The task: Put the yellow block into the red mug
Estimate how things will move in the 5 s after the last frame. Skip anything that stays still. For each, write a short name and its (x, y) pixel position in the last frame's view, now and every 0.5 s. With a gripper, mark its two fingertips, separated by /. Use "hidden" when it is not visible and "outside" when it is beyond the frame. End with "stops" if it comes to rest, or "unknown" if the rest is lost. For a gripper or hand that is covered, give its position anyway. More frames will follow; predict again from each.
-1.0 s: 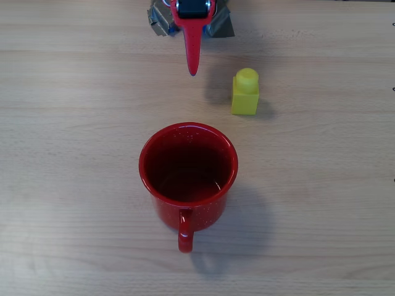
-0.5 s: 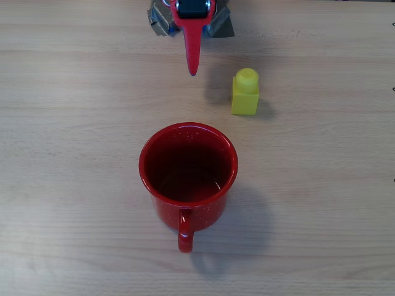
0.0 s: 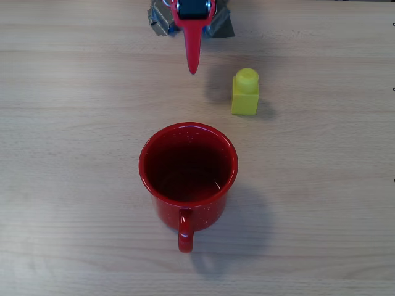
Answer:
yellow block: (246, 93) (246, 93) (246, 93) (246, 93) (246, 93) (246, 93) (245, 93) (245, 94) (244, 83) (244, 63) (211, 43)
red and blue gripper: (193, 73)/(193, 75) (207, 43)/(206, 44) (241, 15)/(238, 9) (247, 53)/(246, 30) (246, 79)/(245, 49) (244, 105)/(243, 68) (245, 117)/(244, 82) (242, 114)/(242, 89) (242, 102)/(241, 81) (243, 84)/(241, 63) (208, 67)/(208, 43)

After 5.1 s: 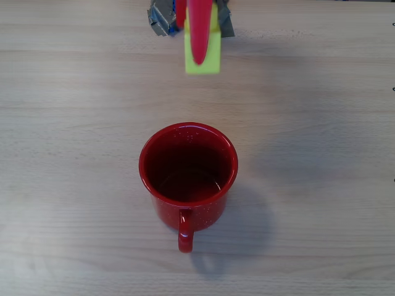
yellow block: (202, 39) (199, 98) (190, 148) (190, 164) (189, 181) stops
red and blue gripper: (199, 64)/(199, 39) (195, 122)/(196, 97) (186, 172)/(187, 147) (185, 179)/(186, 152) (184, 187)/(185, 153) (186, 173)/(187, 136) (188, 124)/(190, 93) (173, 69)/(175, 53) (146, 11)/(149, 16) (159, 31)/(161, 35) (172, 51)/(173, 53)

